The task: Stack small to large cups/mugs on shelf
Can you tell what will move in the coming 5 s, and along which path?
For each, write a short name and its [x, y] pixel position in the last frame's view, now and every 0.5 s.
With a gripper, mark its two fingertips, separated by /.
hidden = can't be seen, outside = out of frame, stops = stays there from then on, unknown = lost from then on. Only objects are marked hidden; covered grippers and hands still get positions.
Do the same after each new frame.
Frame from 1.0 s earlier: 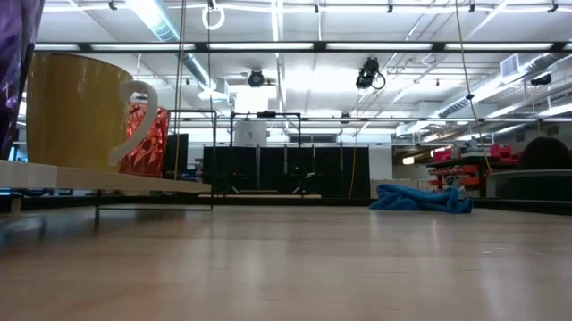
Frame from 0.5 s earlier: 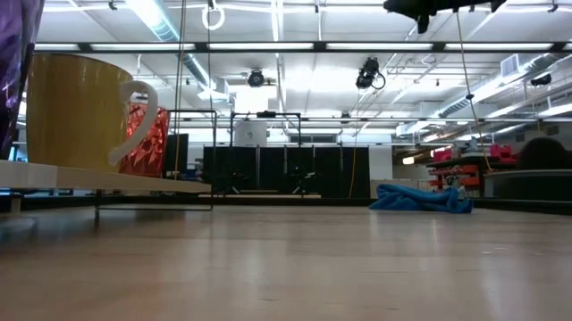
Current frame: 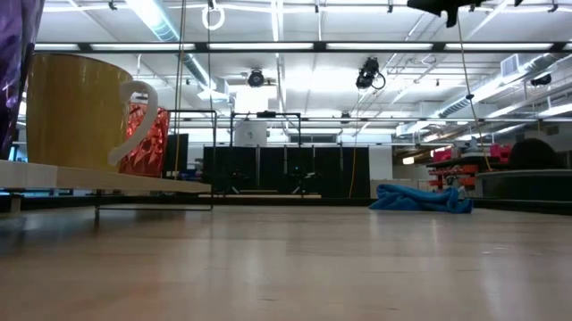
robot's left gripper: outside outside outside [104, 14]/[109, 13] [93, 21]/[99, 20] [97, 40]/[103, 40] [112, 76]/[118, 75] [111, 96]/[117, 96] stops
robot's right gripper: [407, 3]/[407, 3] outside [454, 1]/[455, 2] [470, 7]/[470, 8] [478, 8]/[478, 9] [475, 36]/[476, 37] [463, 82]/[463, 83] [461, 91]/[462, 91] [461, 100]/[462, 100] [461, 100]/[462, 100] [461, 106]/[461, 106]

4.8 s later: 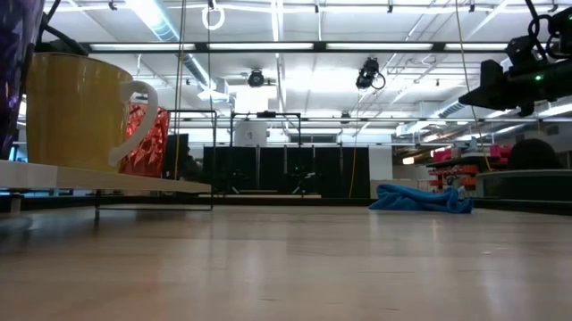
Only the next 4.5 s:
robot's right gripper: [460, 100]/[461, 101] [463, 114]/[463, 114] stops

